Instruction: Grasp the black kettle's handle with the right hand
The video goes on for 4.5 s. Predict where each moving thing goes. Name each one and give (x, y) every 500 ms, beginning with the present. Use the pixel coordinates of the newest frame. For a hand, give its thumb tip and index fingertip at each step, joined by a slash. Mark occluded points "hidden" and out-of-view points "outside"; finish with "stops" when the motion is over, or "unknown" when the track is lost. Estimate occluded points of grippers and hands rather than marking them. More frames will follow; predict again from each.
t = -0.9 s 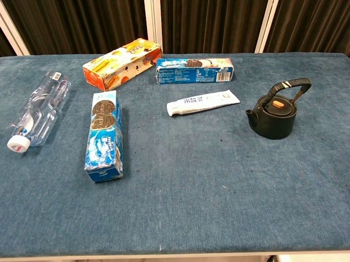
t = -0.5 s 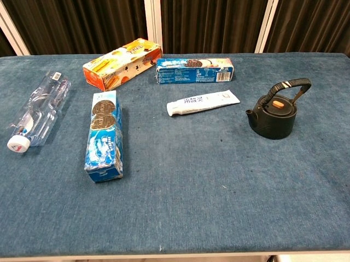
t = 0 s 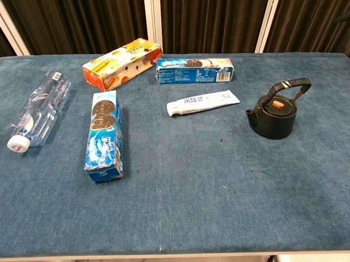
black kettle: (276, 112) (276, 112) (276, 112) (276, 112) (275, 114) (273, 116) (287, 100) (300, 98) (296, 100) (284, 101)
right robot hand: outside (312, 110)/(289, 63) (301, 123)/(289, 91) (299, 128)/(297, 101) (291, 131)/(305, 99) (273, 117)/(302, 89) (276, 92)/(316, 67) (288, 80)/(332, 63) (284, 86)/(328, 68) (269, 88)/(310, 72)

